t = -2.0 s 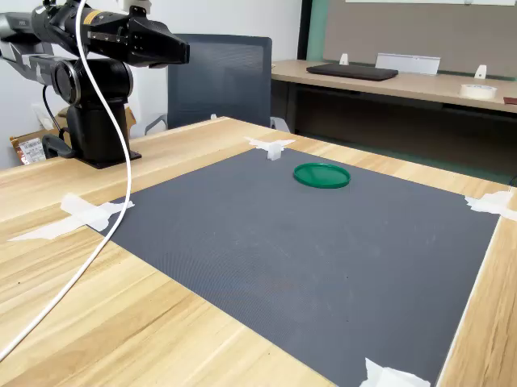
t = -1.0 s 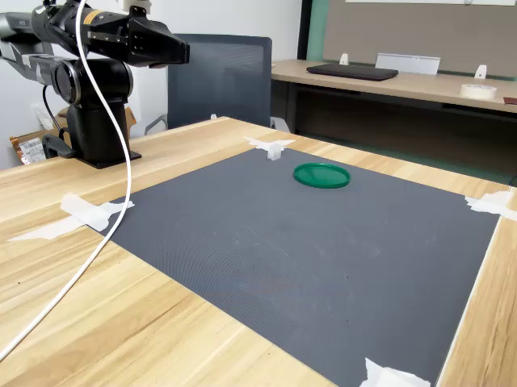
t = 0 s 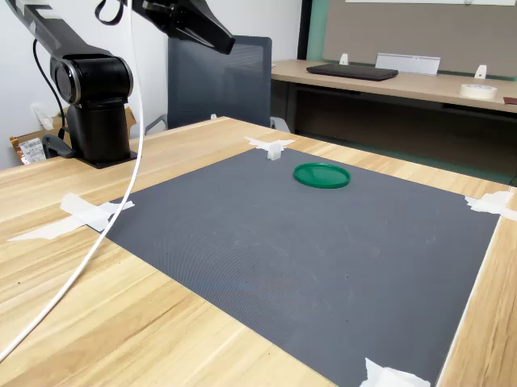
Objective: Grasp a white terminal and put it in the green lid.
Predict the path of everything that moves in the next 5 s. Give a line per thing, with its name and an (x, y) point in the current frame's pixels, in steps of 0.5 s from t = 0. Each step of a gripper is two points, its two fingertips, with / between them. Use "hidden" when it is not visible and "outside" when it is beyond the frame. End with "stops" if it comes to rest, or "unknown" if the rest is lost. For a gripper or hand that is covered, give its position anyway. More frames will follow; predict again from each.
black robot gripper: (231, 48)/(233, 46) (249, 45)/(251, 43) (252, 61)/(260, 60) (251, 82)/(266, 82) (250, 102)/(273, 104) (255, 117)/(279, 119) (260, 131)/(285, 135) (264, 143)/(289, 148) (265, 148)/(285, 153) (266, 154)/(281, 158) (272, 147)/(282, 149)

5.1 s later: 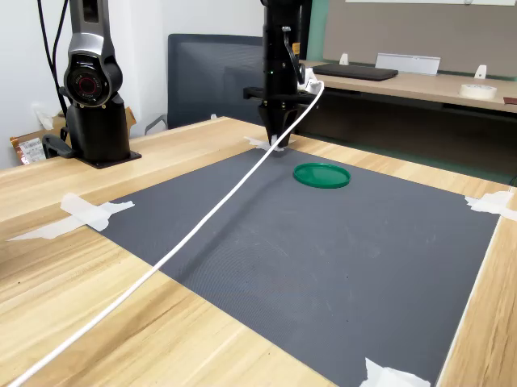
white terminal block: (277, 143) (306, 108) (332, 94) (327, 132) (333, 142) (327, 153) (322, 163) stops
black robot gripper: (273, 145)/(283, 147) (302, 109)/(311, 111) (327, 94)/(338, 96) (323, 135)/(334, 138) (329, 145)/(339, 148) (323, 151)/(337, 156) (316, 156)/(335, 165) (355, 119)/(381, 124) (390, 39)/(402, 33) outside outside

